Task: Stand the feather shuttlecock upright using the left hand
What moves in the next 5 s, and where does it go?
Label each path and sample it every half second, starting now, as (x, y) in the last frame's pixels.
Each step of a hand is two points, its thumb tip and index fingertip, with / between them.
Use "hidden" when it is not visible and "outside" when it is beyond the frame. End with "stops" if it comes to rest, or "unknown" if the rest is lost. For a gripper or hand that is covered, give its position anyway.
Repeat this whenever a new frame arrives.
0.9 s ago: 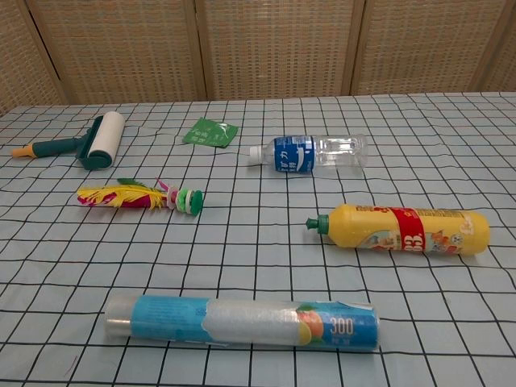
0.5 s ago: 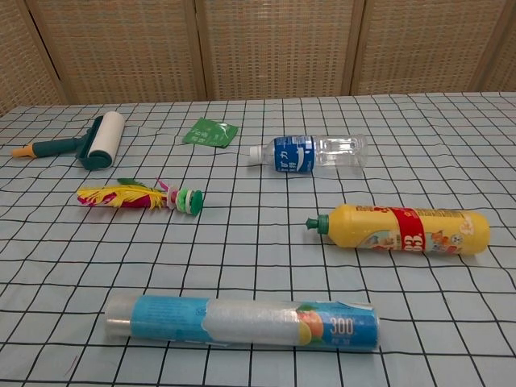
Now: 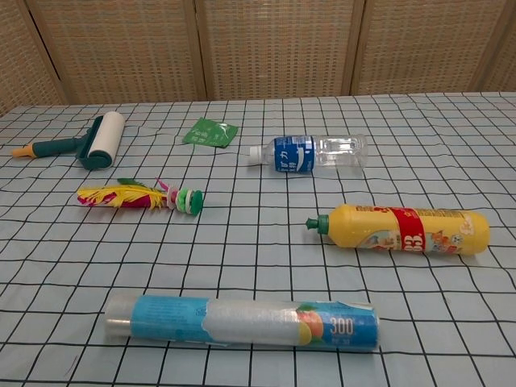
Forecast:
colorful feather shuttlecock: (140, 198) (140, 198) (140, 198) (140, 198) (140, 198) (142, 201) (135, 182) (125, 160) (109, 127) (105, 141) (105, 168)
left robot hand: outside (0, 184)/(6, 138) (34, 204)/(54, 160) (80, 211)/(98, 172) (100, 216)/(117, 182) (112, 208)/(120, 190) (106, 179)/(112, 167) (102, 147)/(108, 135) (90, 110)/(98, 100) (86, 123)/(95, 113) (87, 151)/(95, 140)

